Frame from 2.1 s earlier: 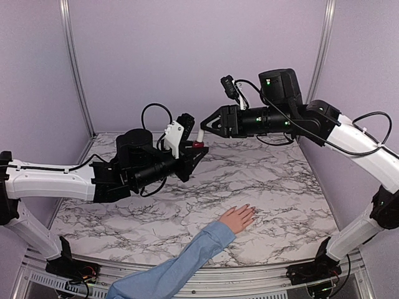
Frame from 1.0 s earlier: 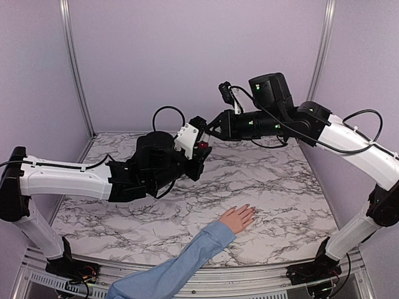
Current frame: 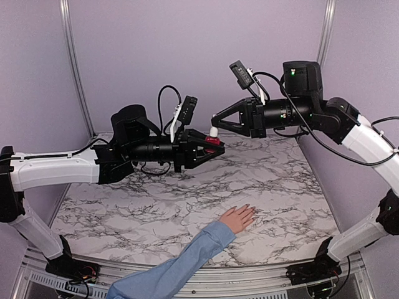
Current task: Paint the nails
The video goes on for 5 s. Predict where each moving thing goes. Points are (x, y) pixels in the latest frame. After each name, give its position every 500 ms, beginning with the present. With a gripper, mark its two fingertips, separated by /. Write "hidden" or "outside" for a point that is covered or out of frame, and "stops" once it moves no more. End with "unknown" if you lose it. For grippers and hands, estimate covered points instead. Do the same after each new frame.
robot's left gripper: (224, 147)/(224, 151) (225, 146)/(226, 154) (219, 144)/(222, 153) (219, 145)/(221, 150) (217, 142)/(219, 145) (208, 131)/(212, 134) (214, 143)/(218, 145) (210, 140)/(215, 142) (212, 141)/(216, 143) (219, 143)/(220, 147) (225, 144)/(225, 148)
robot's right gripper: (212, 122)/(213, 121) (213, 121)/(214, 120) (215, 120)/(216, 119) (215, 122)/(216, 120) (214, 120)/(218, 116) (216, 111)/(226, 113) (207, 121)/(218, 123) (210, 125)/(214, 126) (212, 125)/(215, 126) (215, 125)/(217, 124) (220, 124)/(220, 121)

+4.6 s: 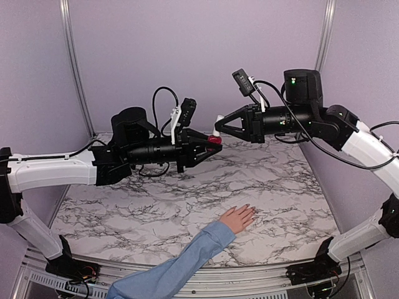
red nail polish bottle: (213, 143) (216, 142) (213, 142) (213, 141) (214, 139) (214, 139) (218, 138) (223, 135) (228, 136) (225, 136) (218, 132)
white nail polish brush cap: (218, 126) (222, 123) (218, 124) (217, 125) (219, 125) (220, 125) (224, 123) (228, 116) (233, 114) (229, 117) (222, 117)
robot's left gripper: (220, 145)/(221, 148) (225, 144)/(225, 148) (221, 152)/(222, 155) (212, 137)/(215, 140) (217, 139)/(221, 142) (215, 139)/(219, 142) (221, 138)/(224, 142) (231, 136)/(232, 139) (237, 138)/(236, 141) (232, 140)/(233, 143) (219, 131)/(223, 134)
robot's right gripper: (216, 127)/(217, 125) (221, 123)/(220, 120) (218, 121)/(221, 111) (215, 115)/(226, 116) (215, 120)/(223, 122) (218, 120)/(221, 121) (221, 118)/(224, 118) (225, 111)/(226, 109) (231, 108)/(230, 106) (227, 112)/(228, 103) (221, 113)/(233, 114)

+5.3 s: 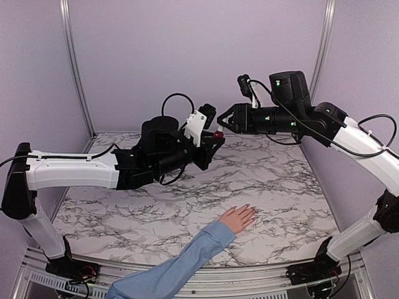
red nail polish bottle: (218, 137) (219, 136) (220, 134) (223, 136) (227, 139) (224, 142) (219, 139) (219, 136) (217, 133) (219, 131) (223, 133)
white nail polish brush cap: (221, 123) (224, 123) (225, 119) (227, 117) (232, 120) (230, 124) (225, 123) (224, 121) (223, 118) (224, 115) (228, 115)
robot's left gripper: (219, 138)/(223, 140) (220, 137)/(225, 140) (222, 136)/(225, 139) (231, 137)/(232, 140) (234, 136)/(234, 139) (230, 144)/(231, 148) (223, 139)/(225, 143) (222, 137)/(226, 140) (219, 132)/(223, 135) (223, 132)/(226, 135) (231, 134)/(233, 138)
robot's right gripper: (218, 120)/(229, 122) (221, 122)/(225, 123) (221, 120)/(224, 120) (224, 117)/(225, 115) (227, 114)/(227, 109) (223, 121)/(227, 111) (216, 131)/(225, 130) (218, 120)/(225, 121) (221, 119)/(224, 120) (221, 119)/(224, 118) (227, 118)/(228, 116)

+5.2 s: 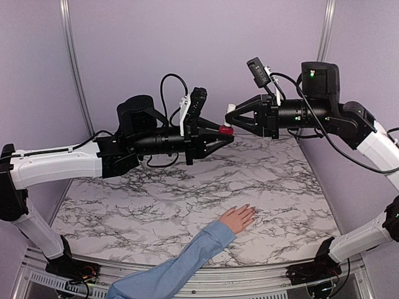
red nail polish bottle: (224, 134) (225, 145) (225, 148) stops
white nail polish brush cap: (229, 115) (232, 127) (232, 131) (231, 131) (230, 131) (229, 131) (229, 130) (228, 130) (229, 128) stops
robot's left gripper: (231, 134)/(233, 139) (232, 146)/(234, 151) (232, 147)/(233, 152) (230, 148)/(231, 152) (229, 148)/(231, 153) (228, 147)/(230, 151) (228, 146)/(230, 150) (228, 147)/(229, 152) stops
robot's right gripper: (226, 119)/(227, 115) (221, 121)/(225, 115) (223, 129)/(226, 124) (225, 128)/(226, 126) (225, 131)/(227, 127) (224, 133)/(225, 131) (224, 131)/(225, 129) (223, 133)/(224, 130) (224, 130)/(225, 128) stops

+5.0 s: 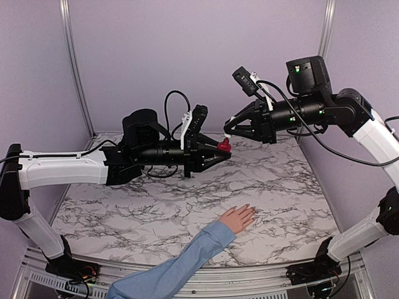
white nail polish brush cap: (230, 127) (231, 126) (232, 126) (230, 129) (228, 132) (227, 133) (227, 131) (227, 127) (234, 124) (240, 121) (236, 121)
robot's right gripper: (225, 129)/(226, 127) (226, 128)/(227, 126) (227, 128)/(228, 125) (226, 130)/(227, 128) (223, 135)/(224, 133) (222, 135)/(223, 133) (221, 135)/(222, 132) (223, 127)/(224, 125) (226, 128)/(226, 125) (237, 120)/(238, 118) (231, 121)/(232, 119)

